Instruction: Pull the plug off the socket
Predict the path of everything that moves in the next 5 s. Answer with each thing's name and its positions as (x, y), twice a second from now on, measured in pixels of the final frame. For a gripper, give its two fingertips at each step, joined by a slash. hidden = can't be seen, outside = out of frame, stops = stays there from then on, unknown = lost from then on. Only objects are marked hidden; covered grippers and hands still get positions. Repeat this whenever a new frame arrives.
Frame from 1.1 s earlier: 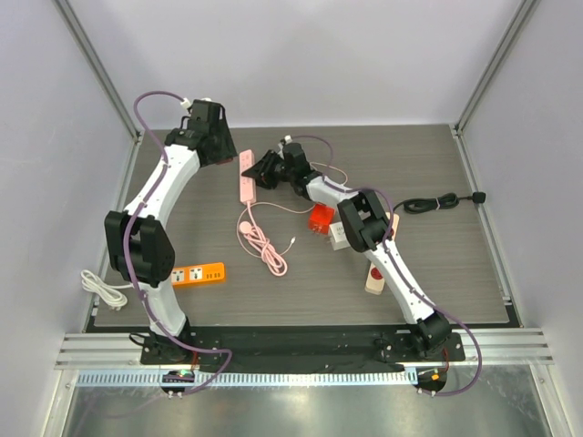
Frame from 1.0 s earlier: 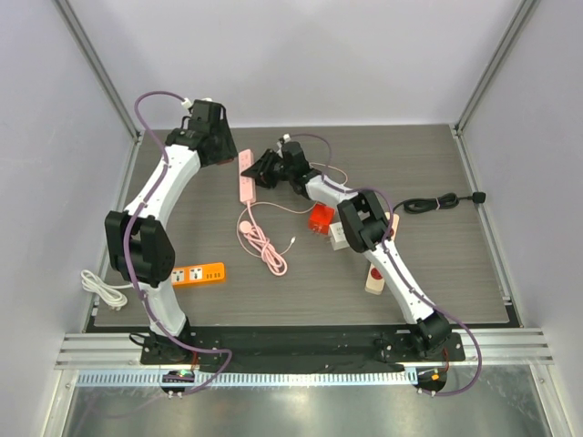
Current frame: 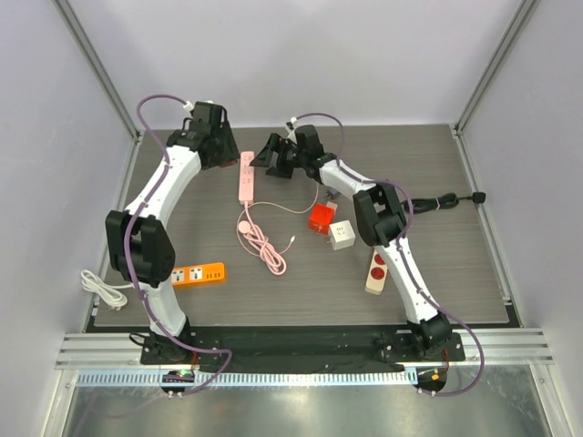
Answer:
dark red cube plug: (225, 155) hidden hidden hidden hidden hidden hidden (319, 253) stops
robot's left gripper: (218, 163)/(236, 157) (258, 172)/(277, 171) (314, 220)/(332, 227) (324, 231)/(343, 239) (308, 233)/(327, 239) (309, 241)/(328, 246) (313, 247)/(332, 252) (307, 240)/(338, 248) (300, 214)/(334, 221) (293, 205)/(328, 210) (237, 238)/(267, 231)
robot's right gripper: (250, 166)/(265, 174) (269, 146)/(286, 154) (329, 125)/(347, 137) (342, 127)/(358, 141) (342, 126)/(357, 140) (341, 125)/(356, 140) (341, 124)/(355, 139) (340, 124)/(355, 139) (340, 126)/(355, 141) (325, 146)/(348, 157) (319, 208)/(348, 213)

